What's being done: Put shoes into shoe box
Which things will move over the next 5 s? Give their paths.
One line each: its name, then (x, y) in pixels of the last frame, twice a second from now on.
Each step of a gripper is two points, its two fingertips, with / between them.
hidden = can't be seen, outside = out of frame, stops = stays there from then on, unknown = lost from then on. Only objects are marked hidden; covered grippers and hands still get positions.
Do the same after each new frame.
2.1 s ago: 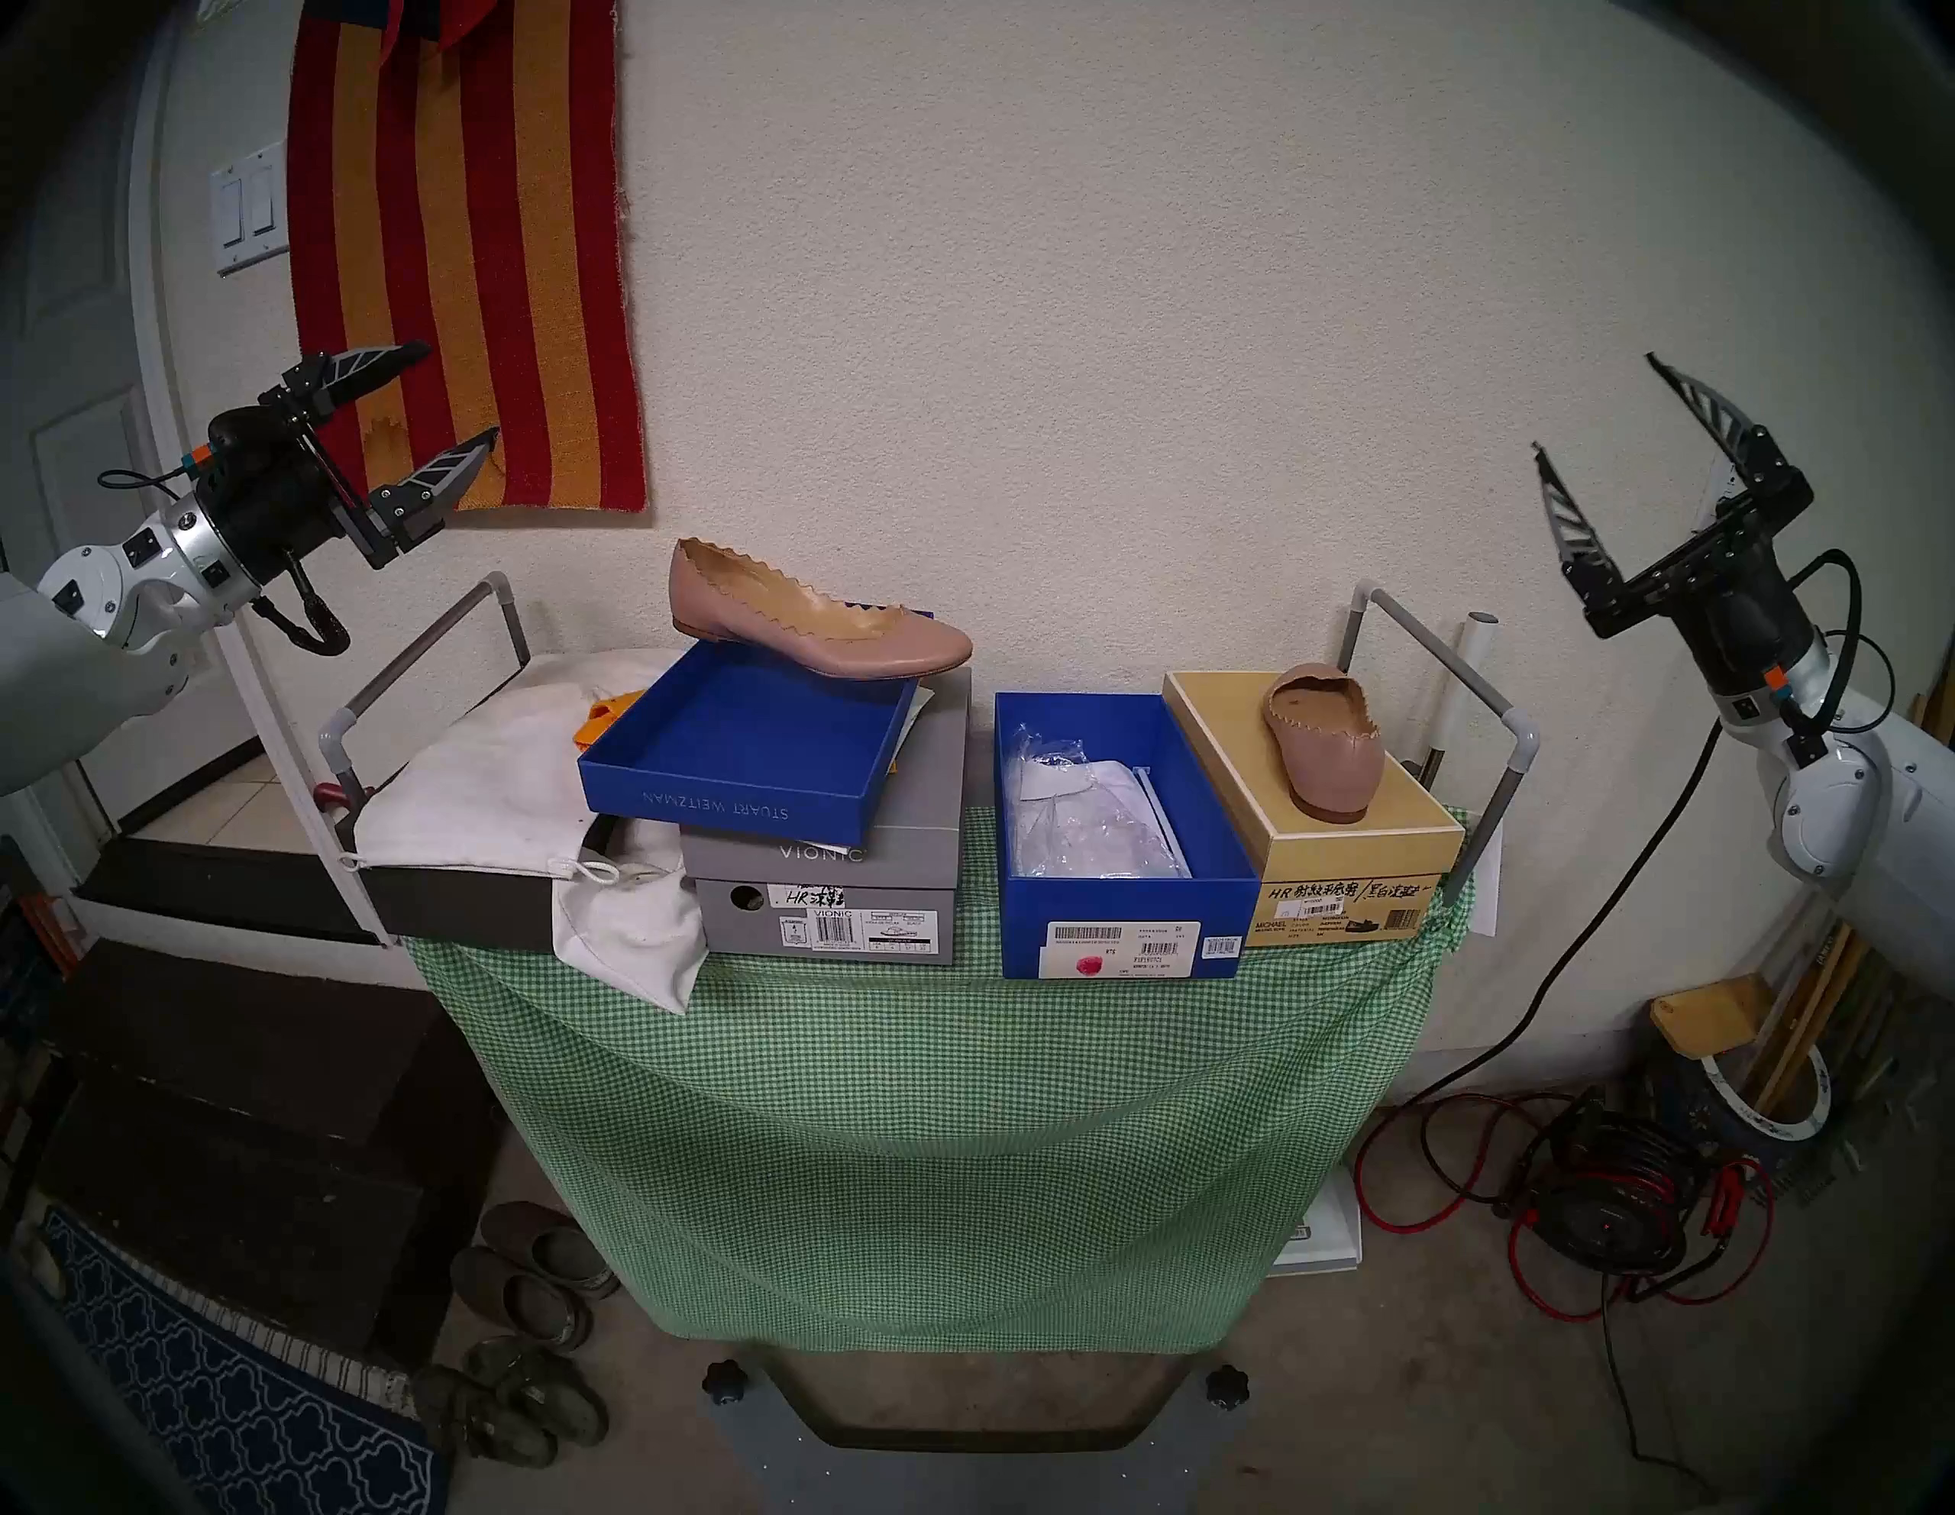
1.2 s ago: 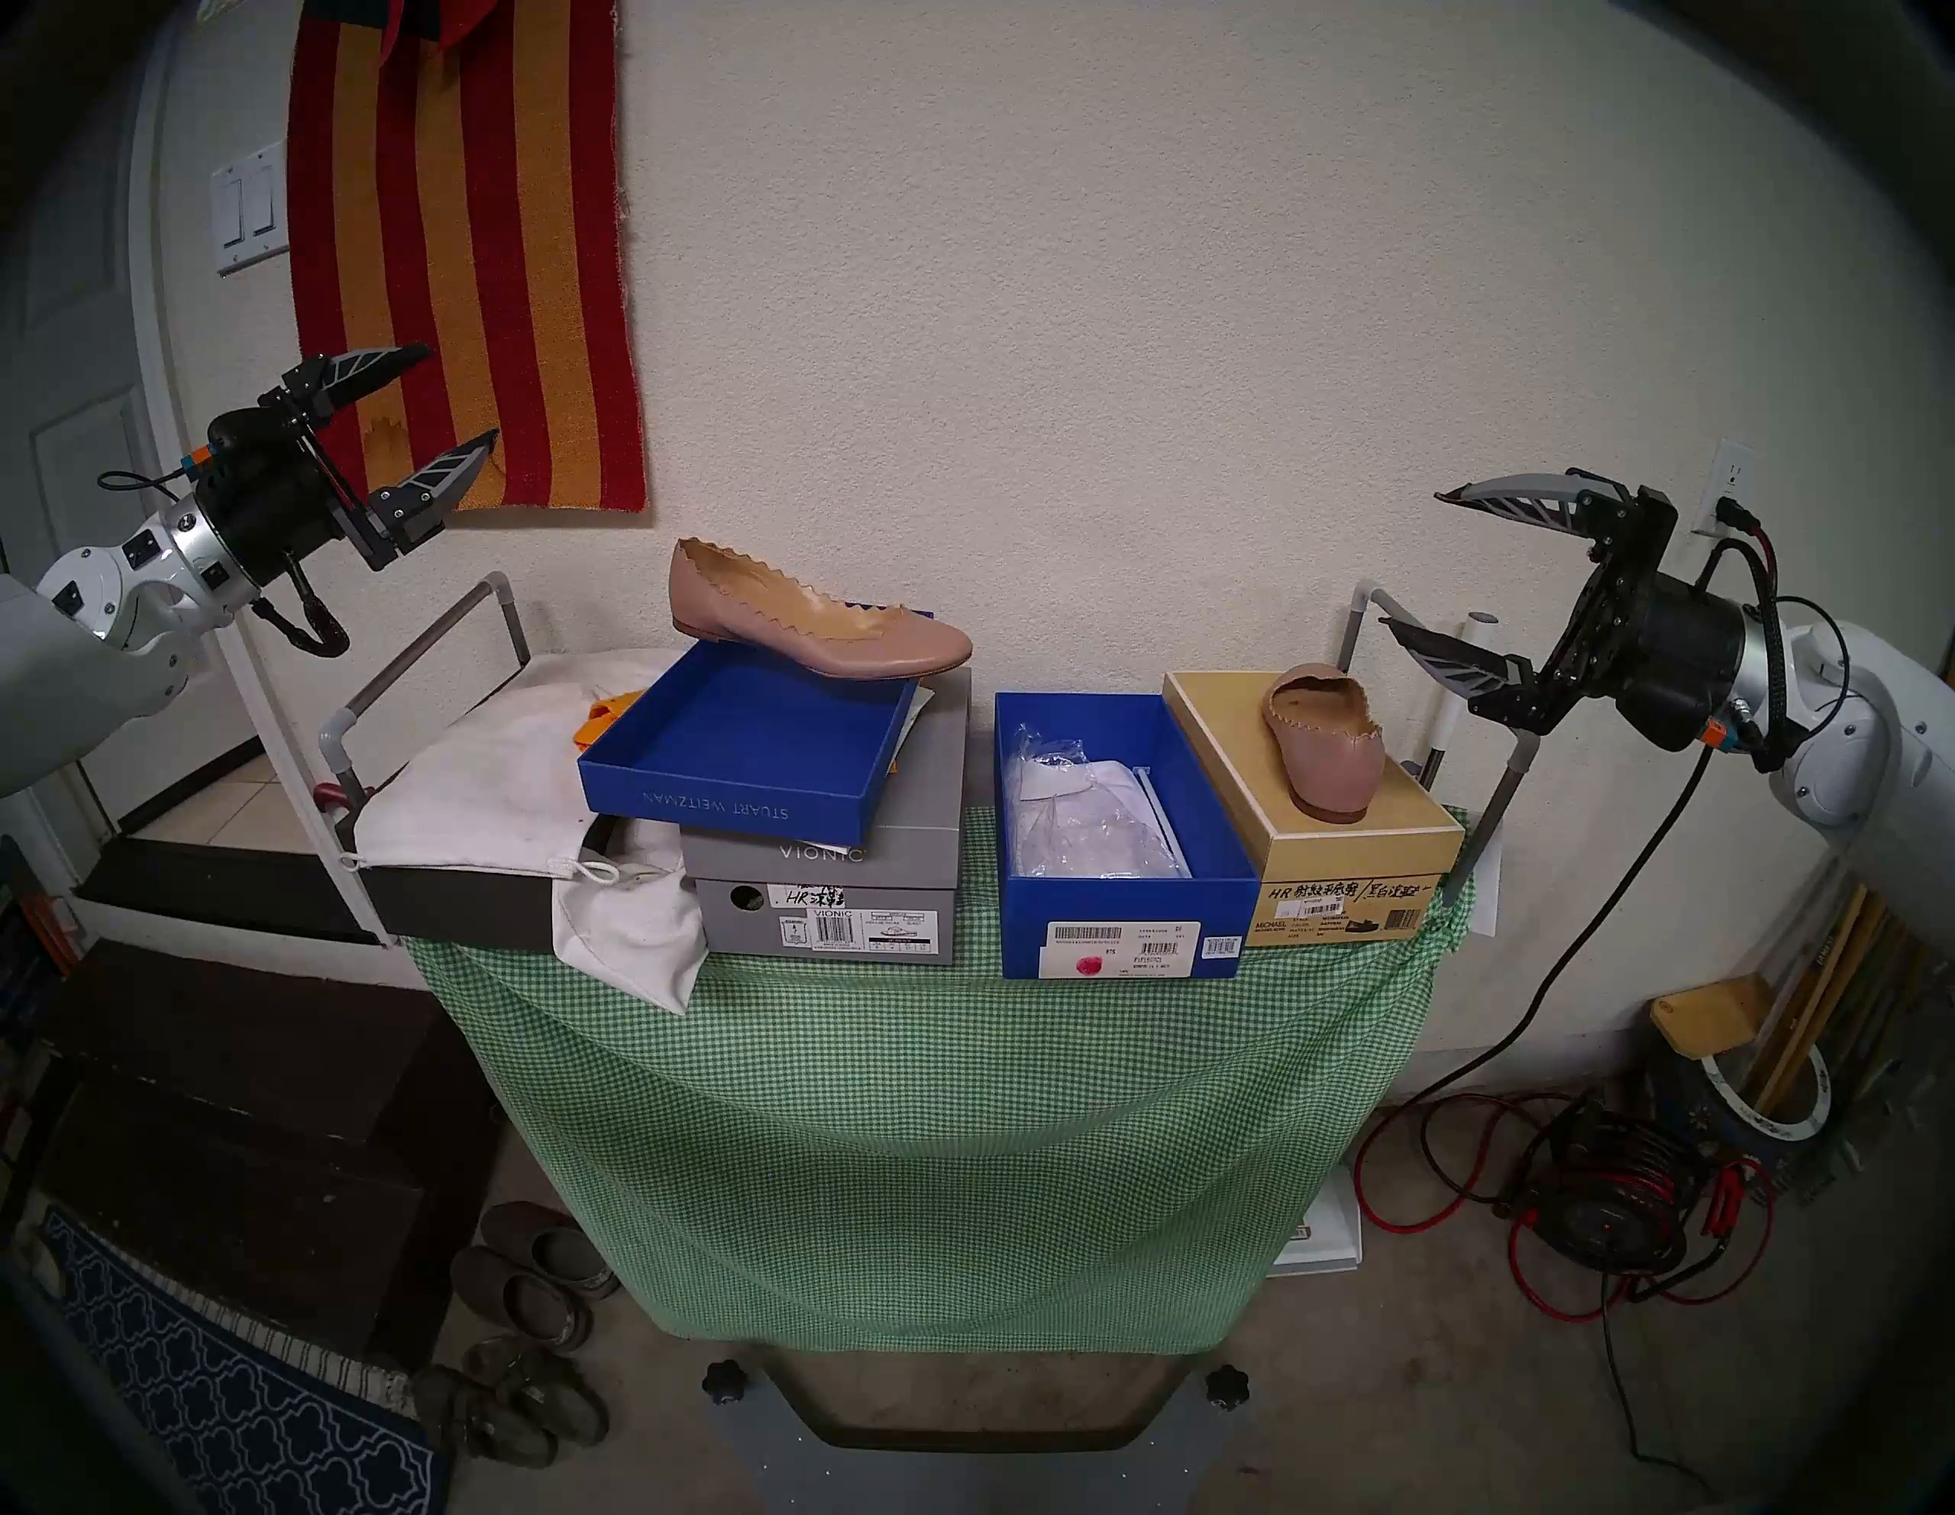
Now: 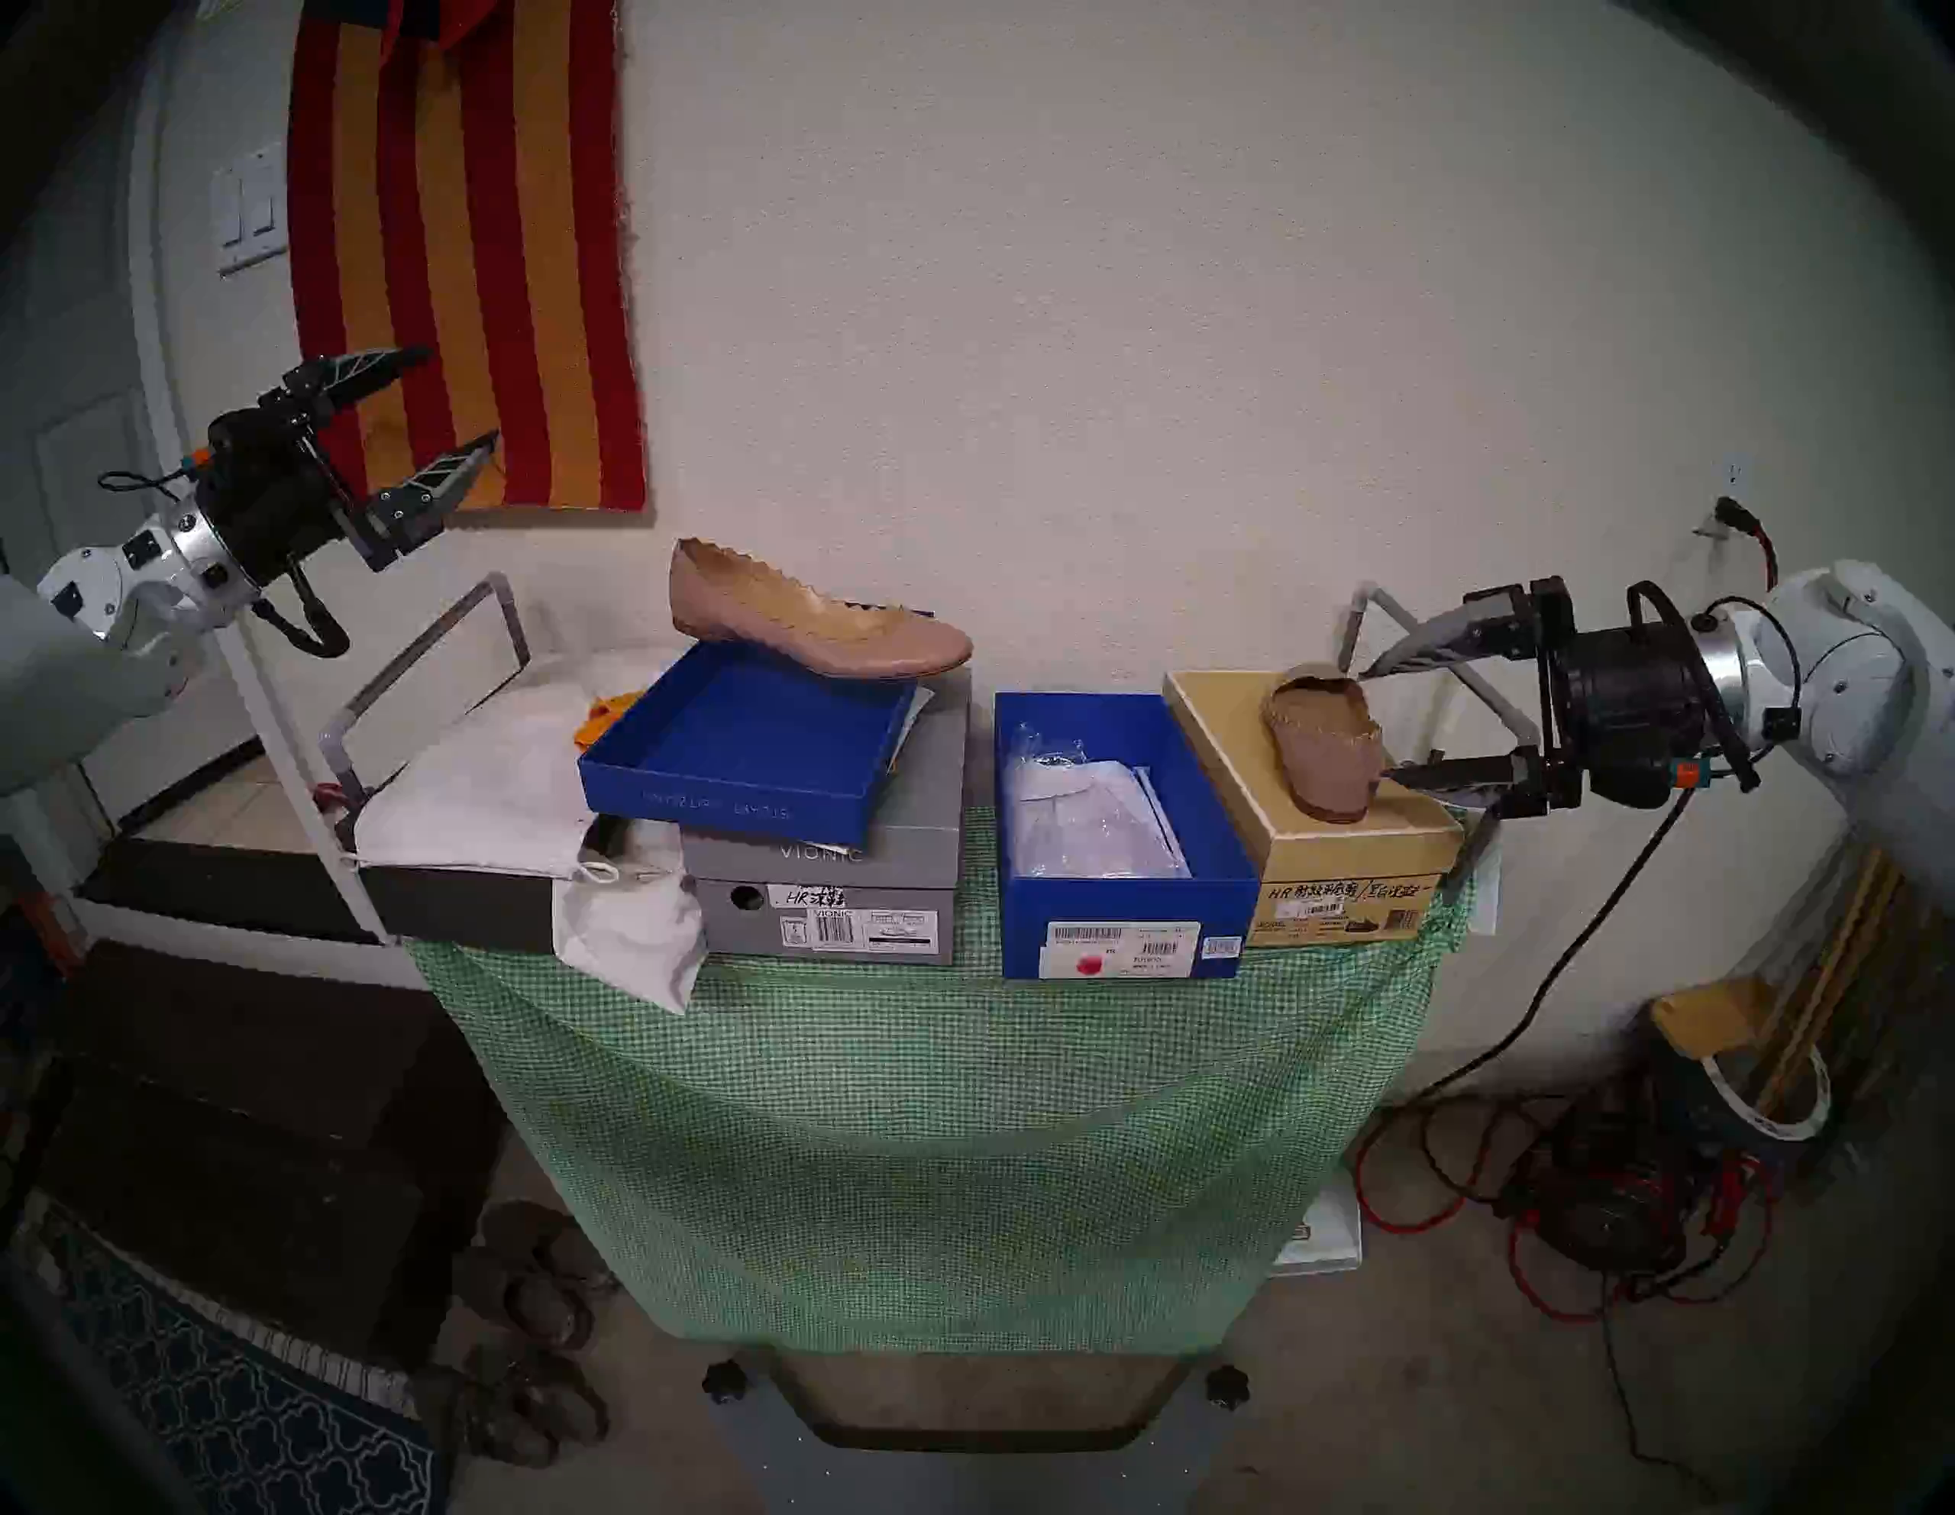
pink flat shoe: (1323, 742) (1323, 742) (1323, 742) (1323, 742) (1320, 741) (1301, 734) (1300, 723) (1285, 736) (1214, 734) (1193, 726) (1115, 745)
robot's right gripper: (1371, 660)/(1387, 762) (1377, 681)/(1415, 772) (1341, 726)/(1386, 819) (1338, 690)/(1374, 791) (1363, 684)/(1392, 783) (1319, 724)/(1338, 775) (1312, 754)/(1320, 772) (1279, 792)/(1281, 795) (1233, 749)/(1235, 752) (1216, 746)/(1218, 749) (1142, 752)/(1145, 755)

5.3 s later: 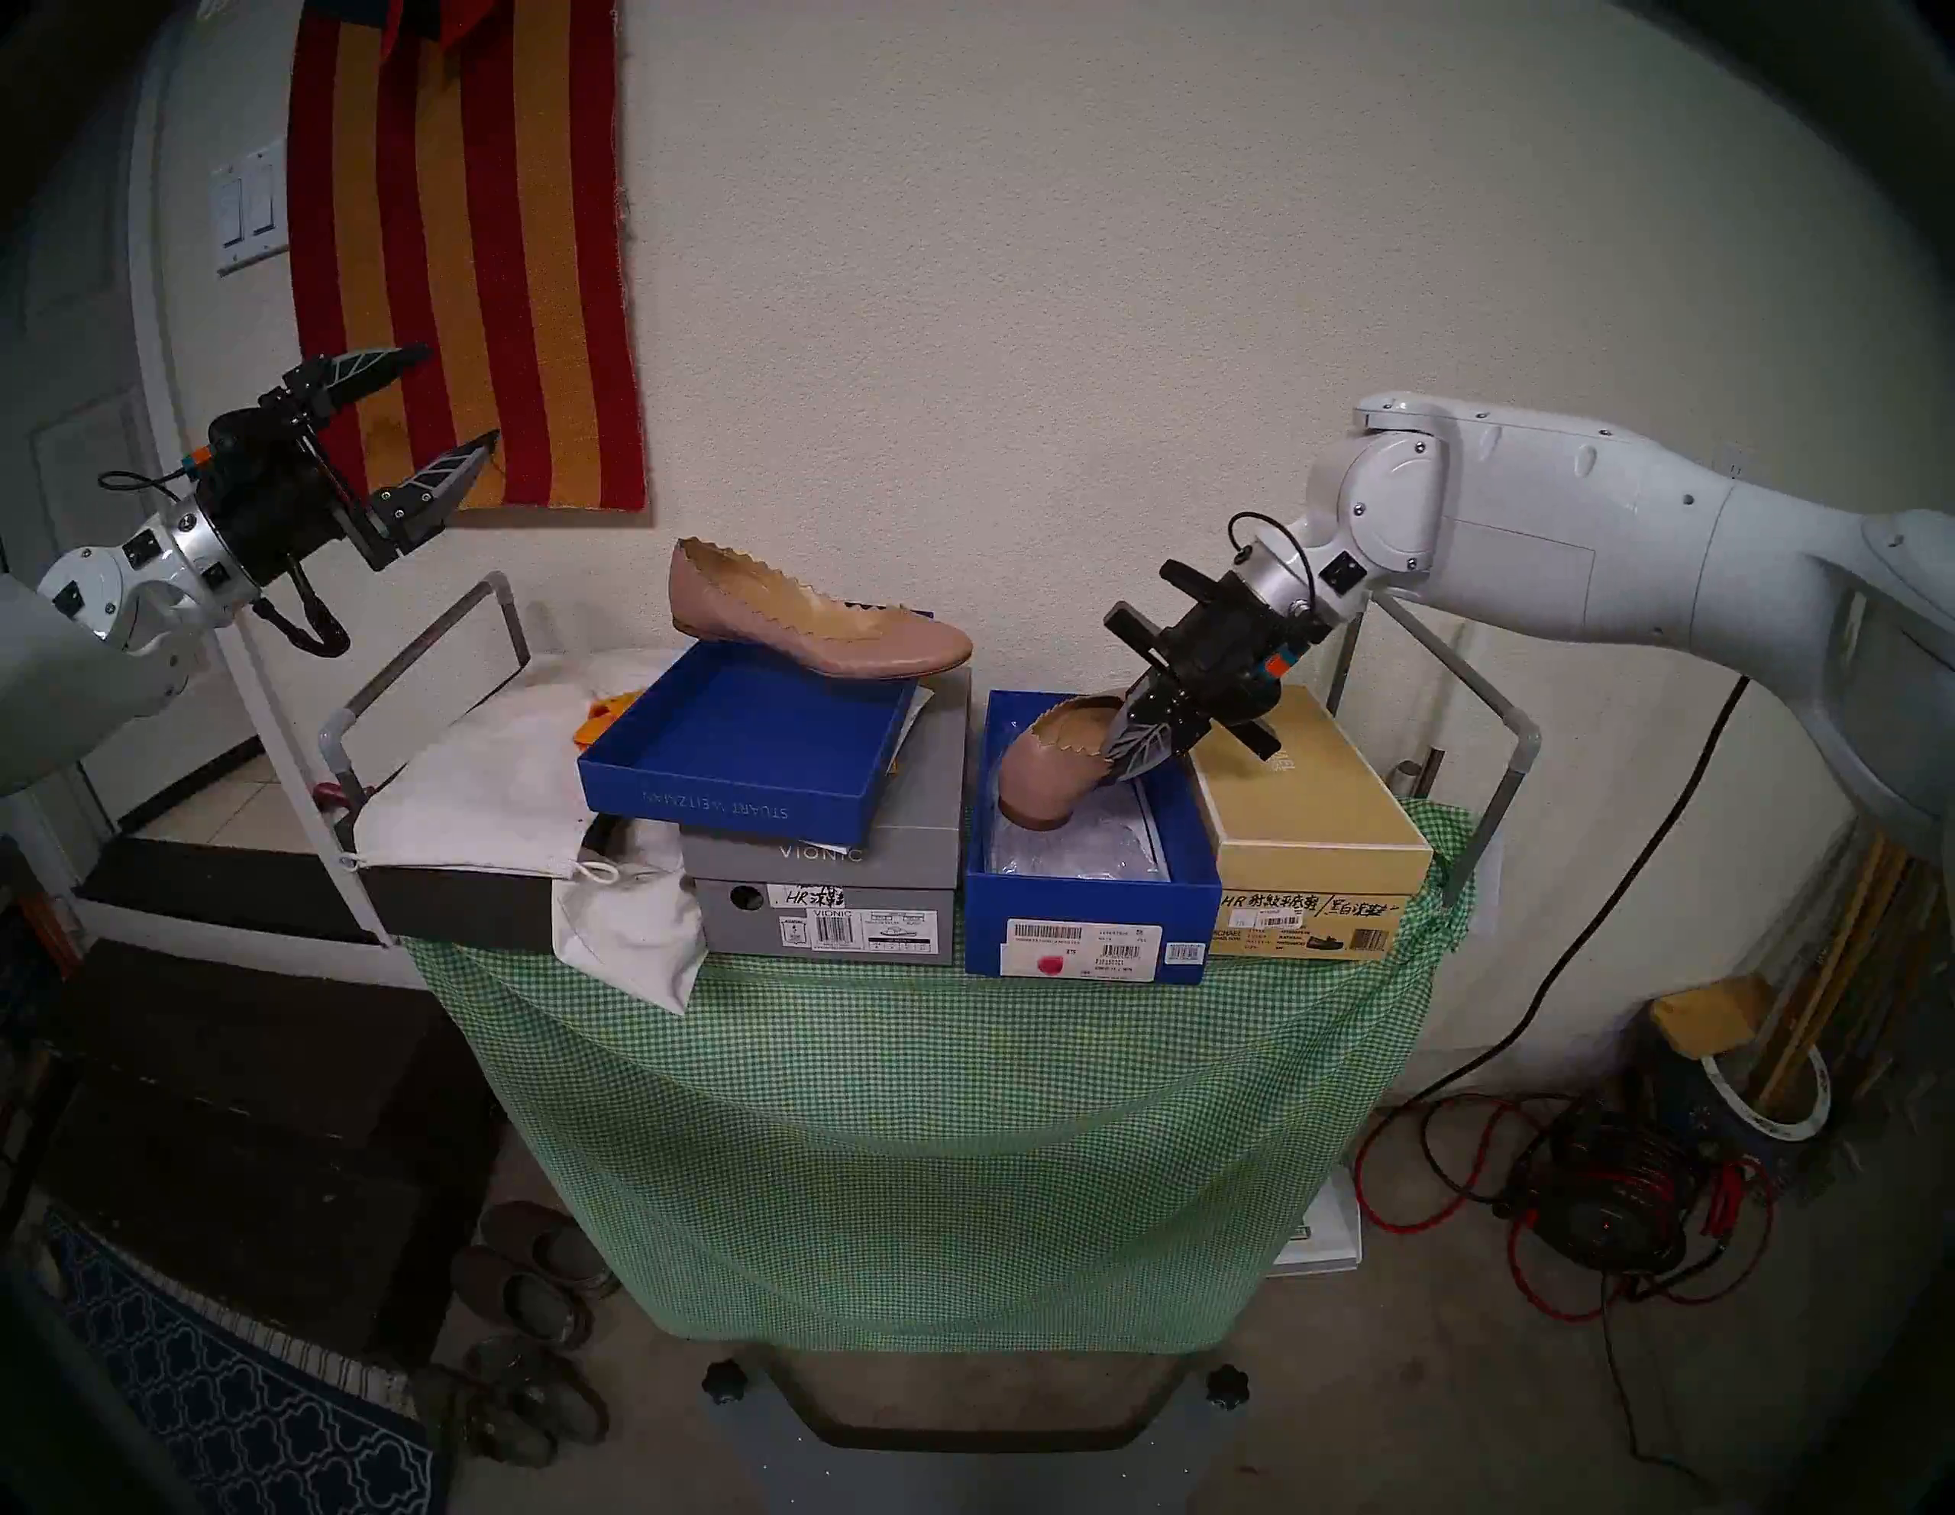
pink flat shoe: (1063, 757) (1059, 783) (1067, 803) stops
robot's left gripper: (419, 353)/(486, 433) (419, 353)/(486, 433) (419, 352)/(486, 432) (419, 353)/(486, 433) (420, 353)/(486, 433) (420, 353)/(486, 433) (420, 353)/(487, 433) (420, 353)/(487, 433) (420, 353)/(487, 434) (421, 353)/(487, 434) (551, 280)/(603, 388)
robot's right gripper: (1093, 774)/(1096, 777) (1083, 811)/(1085, 813) (1032, 767)/(1092, 812) (1066, 658)/(1131, 728) (1161, 486)/(1200, 580) (1333, 397)/(1346, 500) (1568, 290)/(1554, 389) outside/(1686, 374) (1681, 338)/(1655, 418) (1633, 307)/(1593, 402) (1585, 292)/(1533, 404)

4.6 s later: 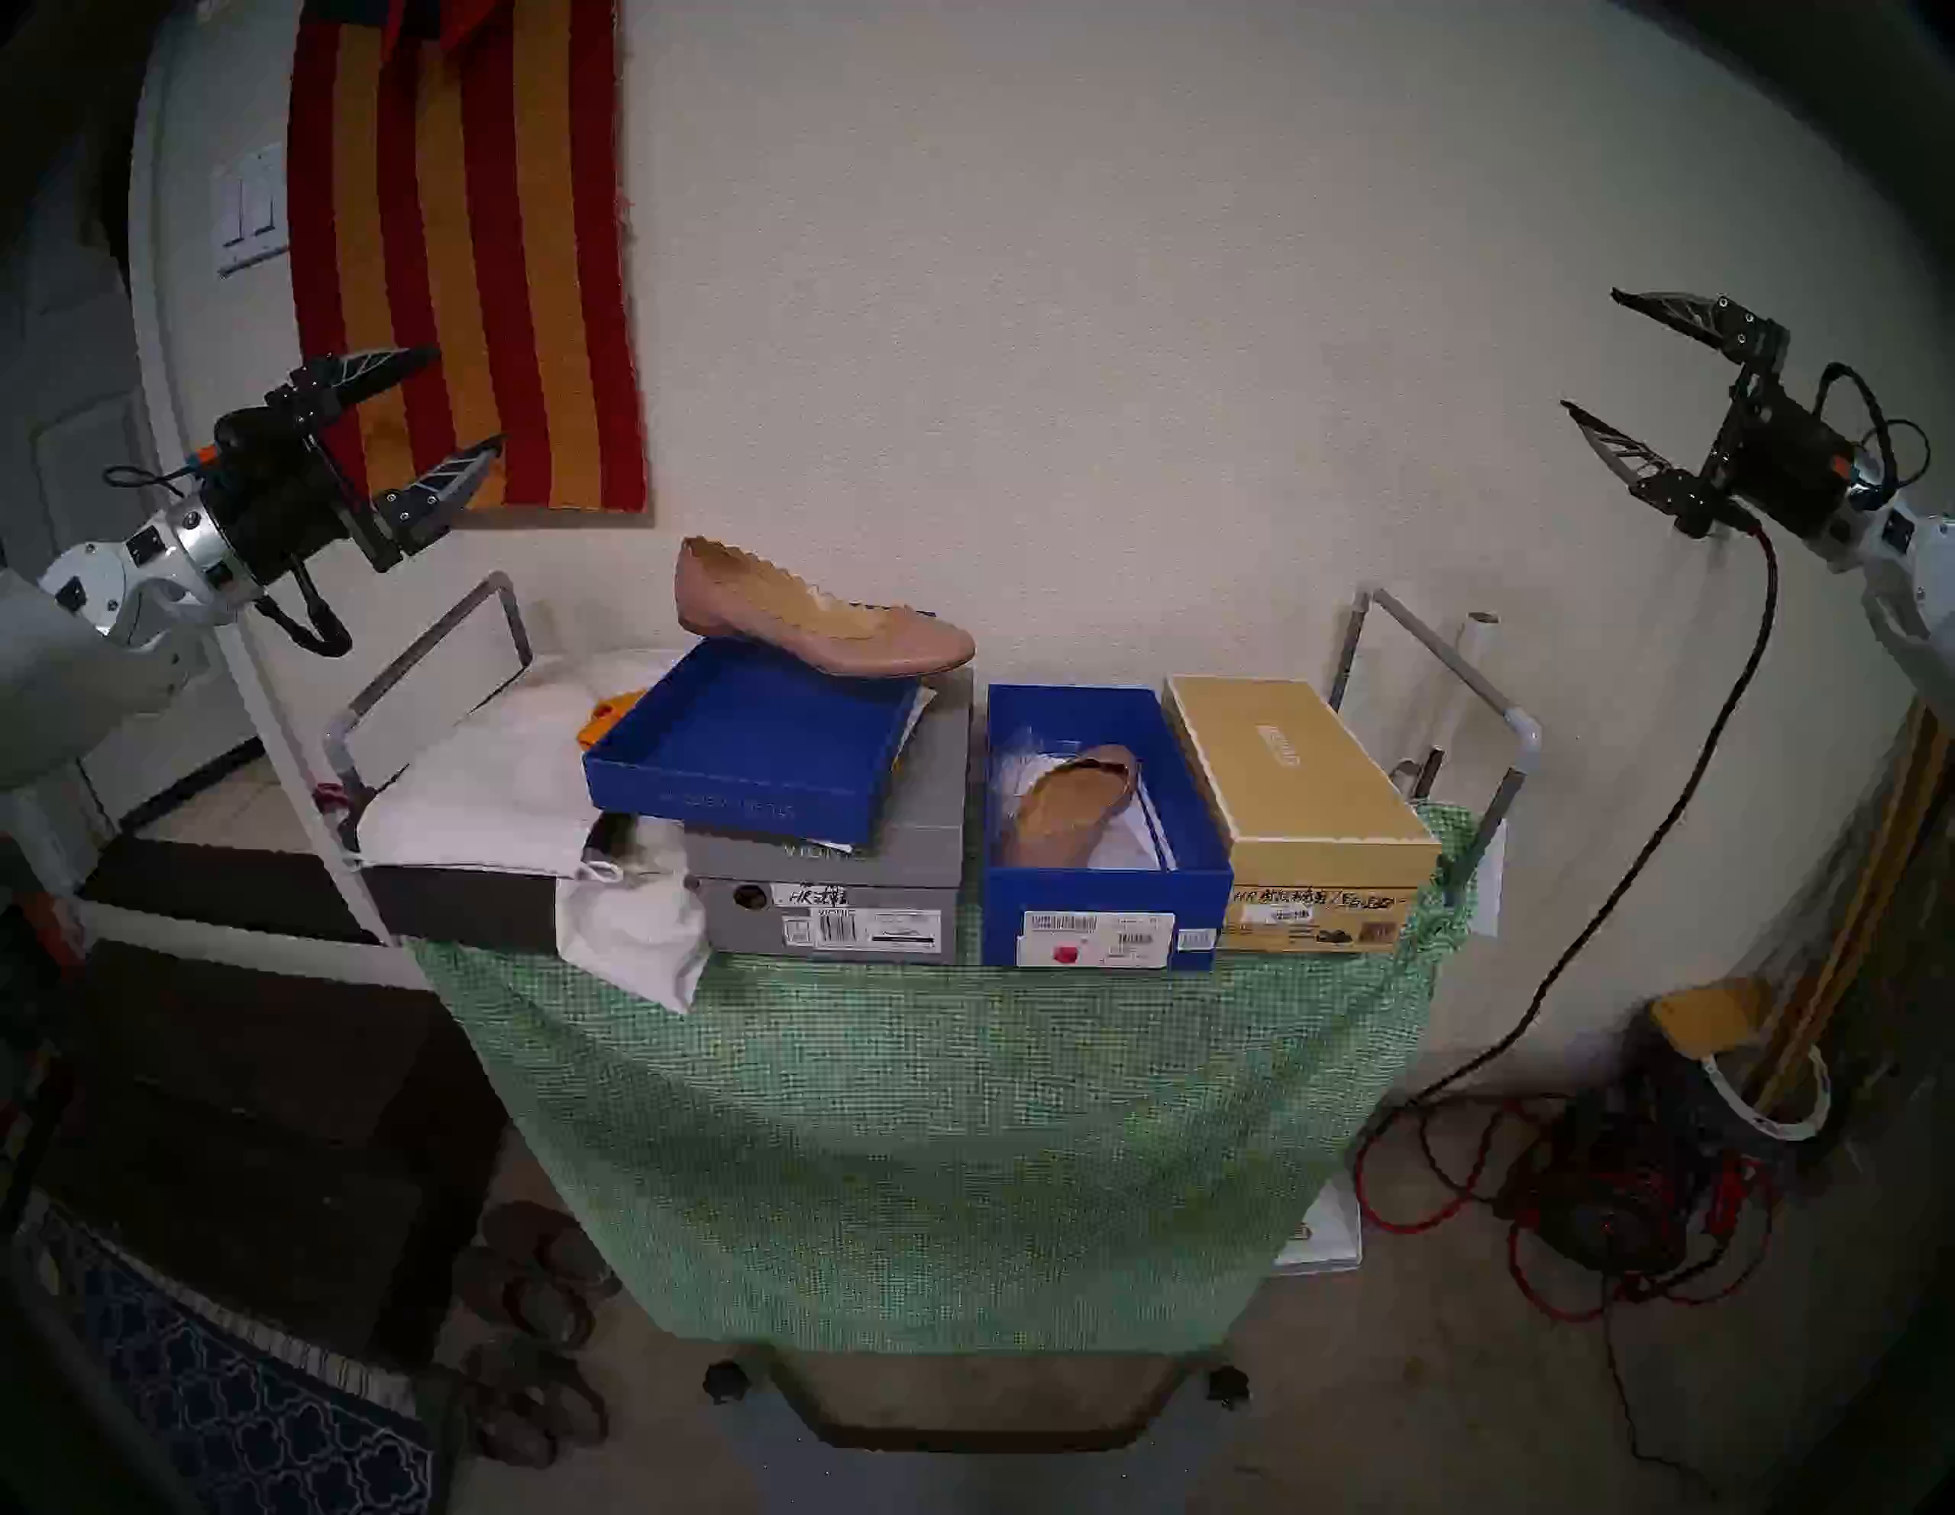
pink flat shoe: (816, 617) (816, 617) (816, 617) (816, 617) (816, 617) (816, 617) (816, 617) (816, 617) (814, 617) (849, 567) (941, 443)
robot's left gripper: (426, 353)/(492, 435) (595, 269)/(641, 386) (764, 340)/(771, 470) (781, 425)/(767, 537) (779, 493)/(743, 590) (768, 483)/(720, 575) (807, 494)/(746, 582) (782, 563)/(728, 643) (802, 609)/(758, 686) (780, 626)/(768, 654) (875, 481)/(873, 485)
robot's right gripper: (1625, 305)/(1583, 403) (1578, 289)/(1525, 403) (1561, 275)/(1501, 395) (1551, 274)/(1487, 397) (1549, 270)/(1481, 393) (1552, 263)/(1480, 385) (1558, 258)/(1481, 377) (1566, 254)/(1486, 368) (1576, 252)/(1491, 361) (1589, 251)/(1500, 355) (1602, 255)/(1510, 352)

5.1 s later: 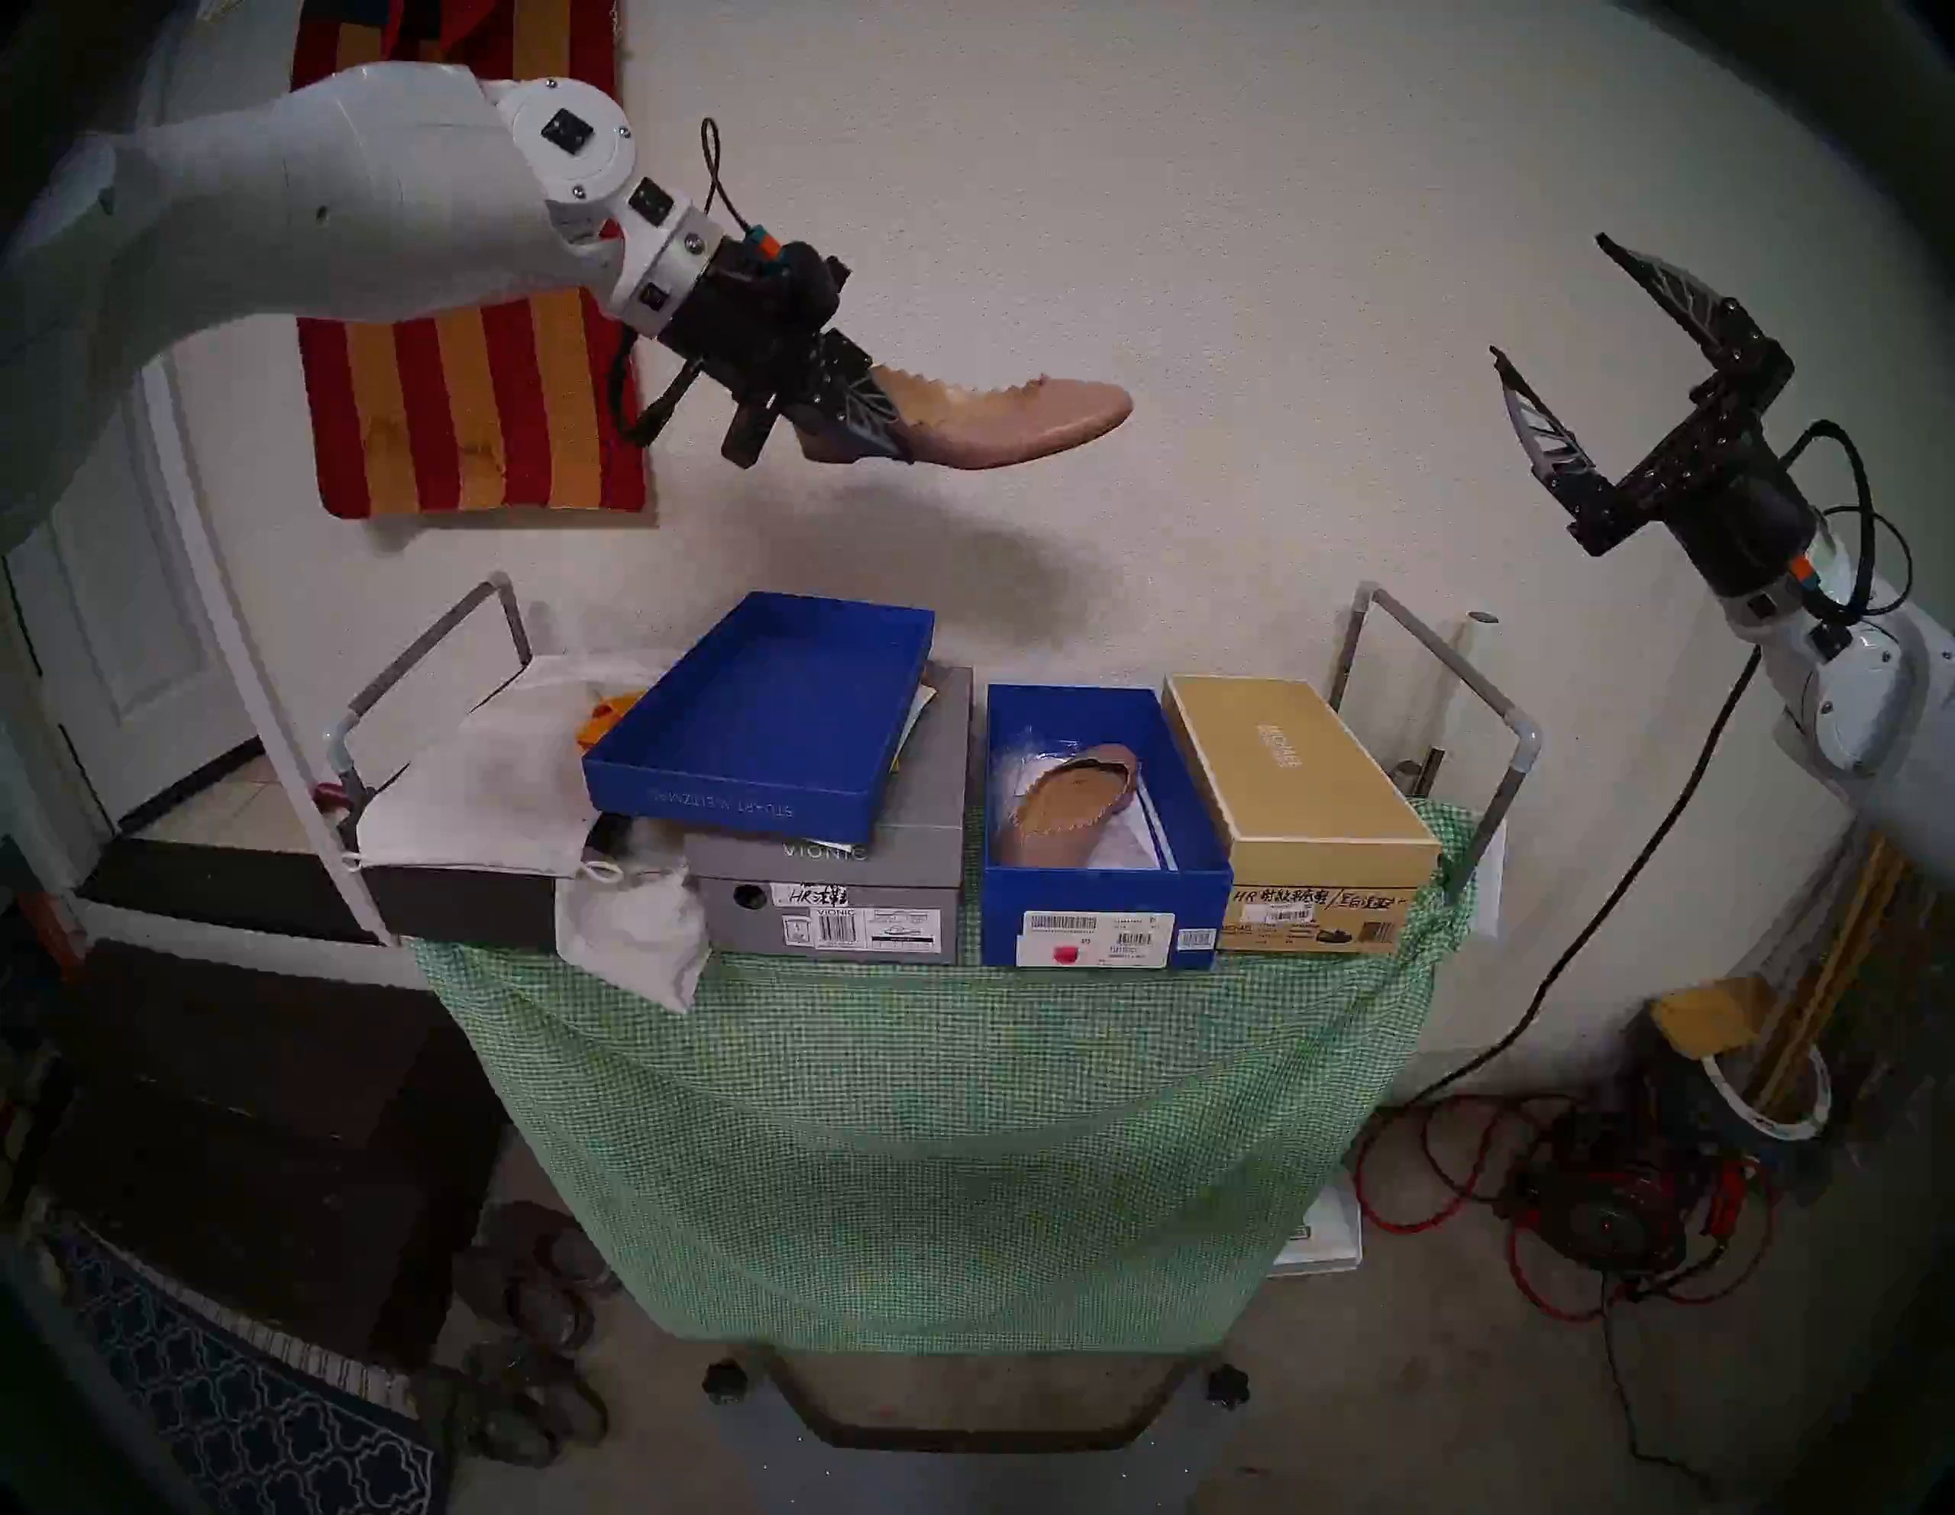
pink flat shoe: (959, 418) (1022, 510) (1029, 599) (1003, 671) (997, 681) (1028, 690) (1086, 702) (1090, 751) (1089, 758) (1094, 791) (1092, 793)
robot's left gripper: (908, 445)/(906, 450) (958, 515)/(954, 521) (1001, 593)/(997, 598) (925, 685)/(921, 688) (936, 669)/(931, 671) (963, 669)/(958, 671) (1041, 672)/(1036, 673) (1025, 732)/(1020, 734) (1031, 728)/(1026, 729) (1143, 687)/(1035, 716) (1210, 522)/(1106, 589)
robot's right gripper: (1606, 256)/(1513, 351) (1624, 261)/(1530, 347) (1633, 276)/(1532, 363) (1620, 295)/(1513, 397) (1613, 305)/(1505, 413) stops

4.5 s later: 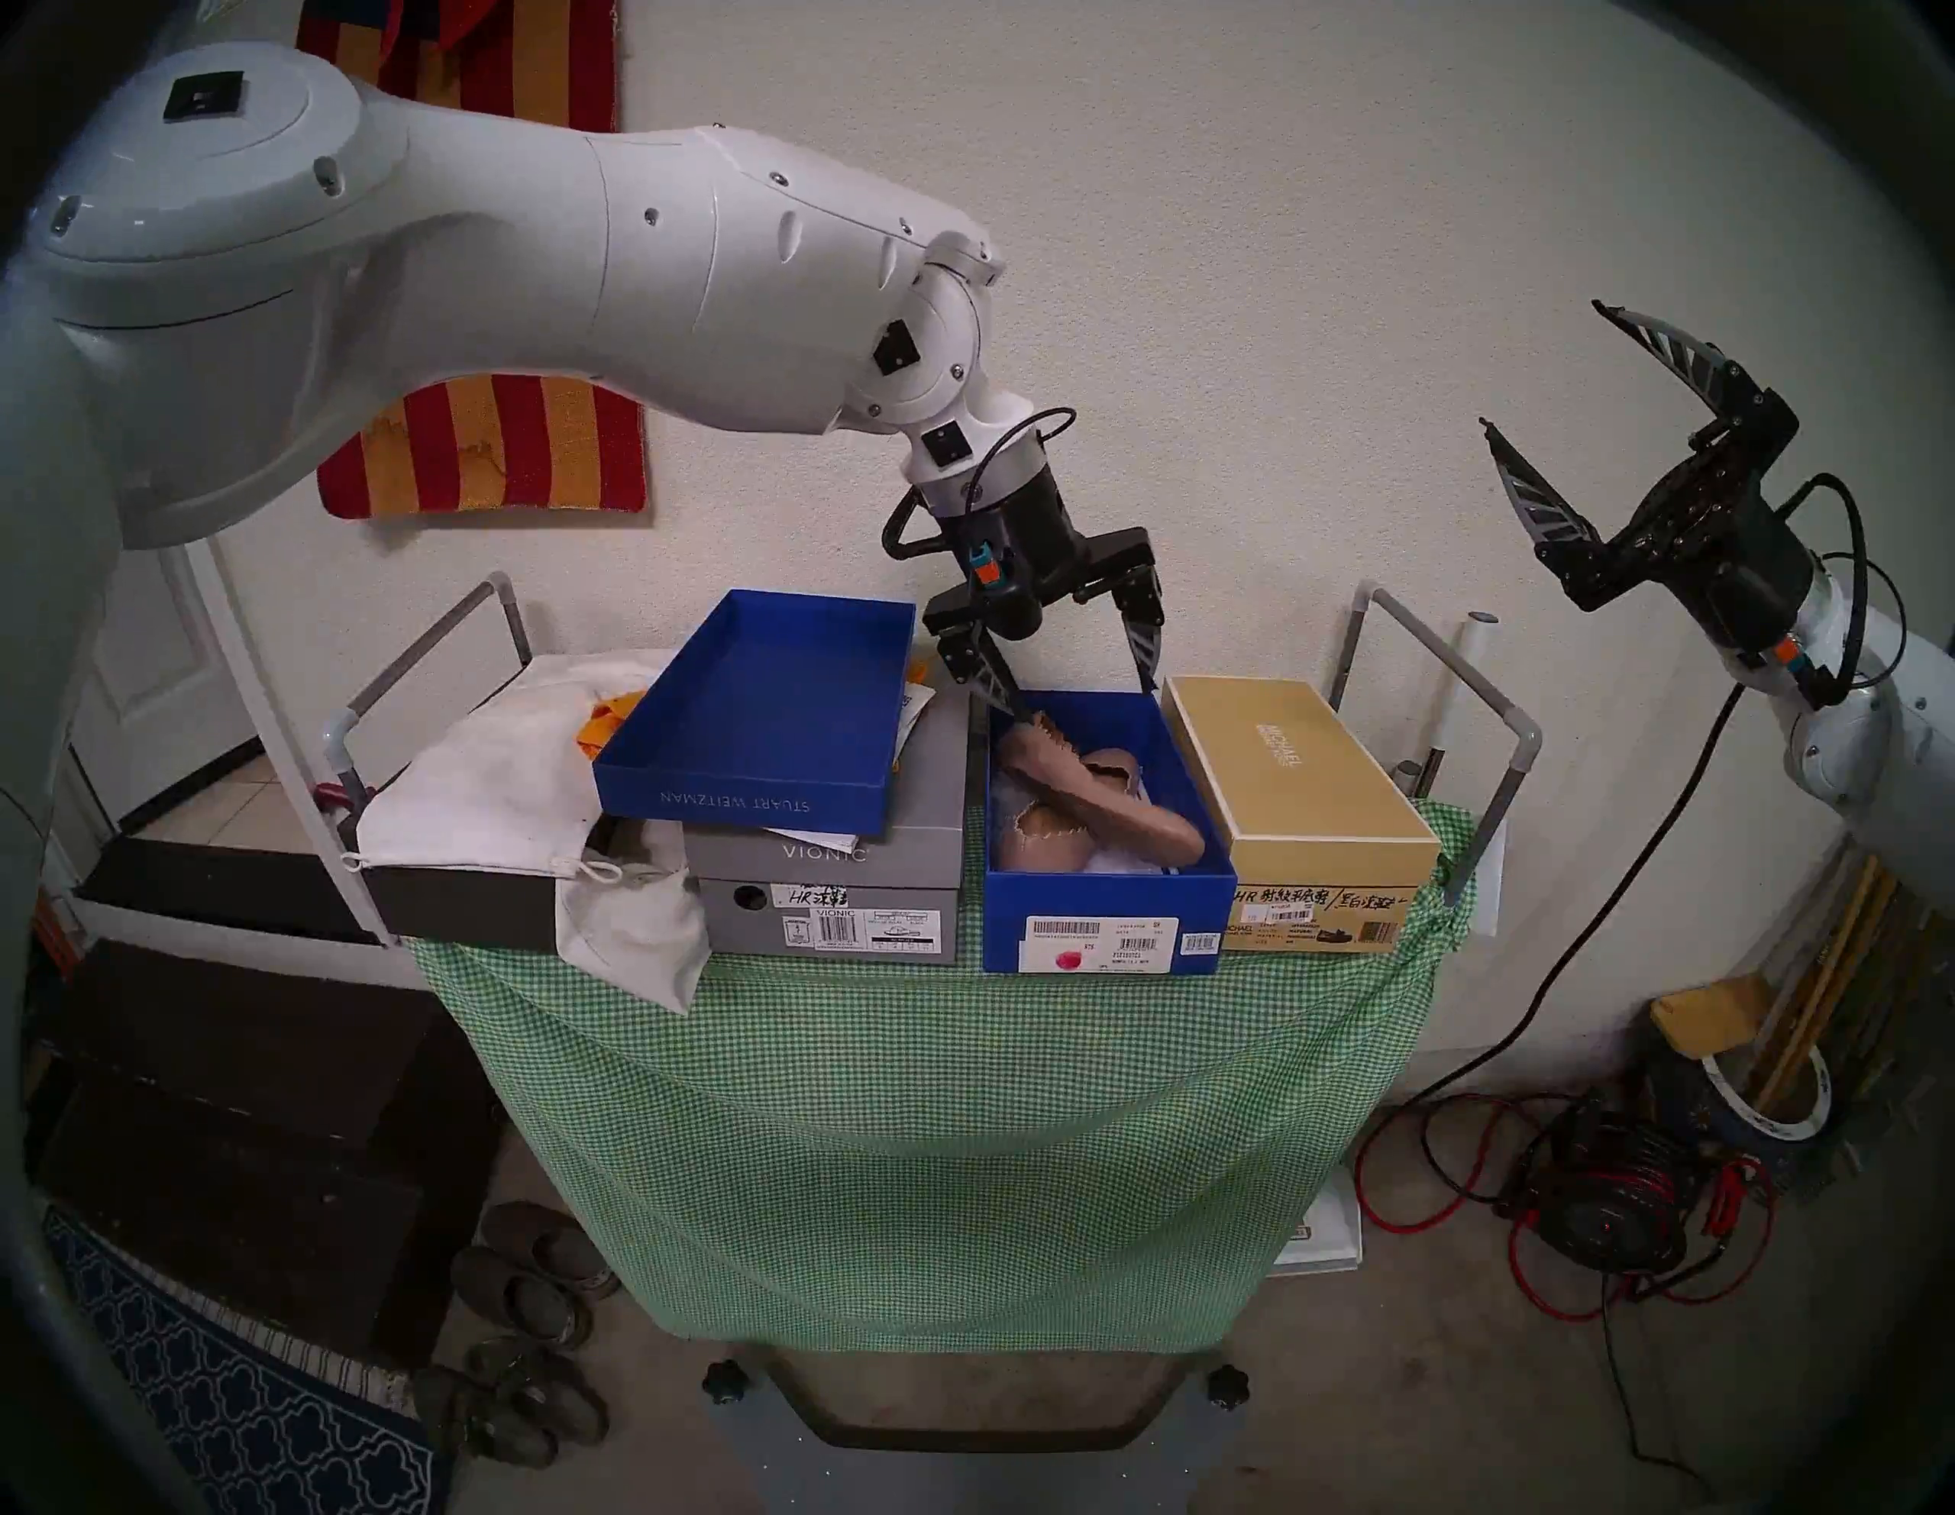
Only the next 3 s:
robot's left gripper: (1143, 687)/(1035, 716) (1210, 522)/(1106, 589) (1112, 339)/(1055, 446) outside/(922, 68) outside outside/(612, 22) (525, 64)/(609, 68)

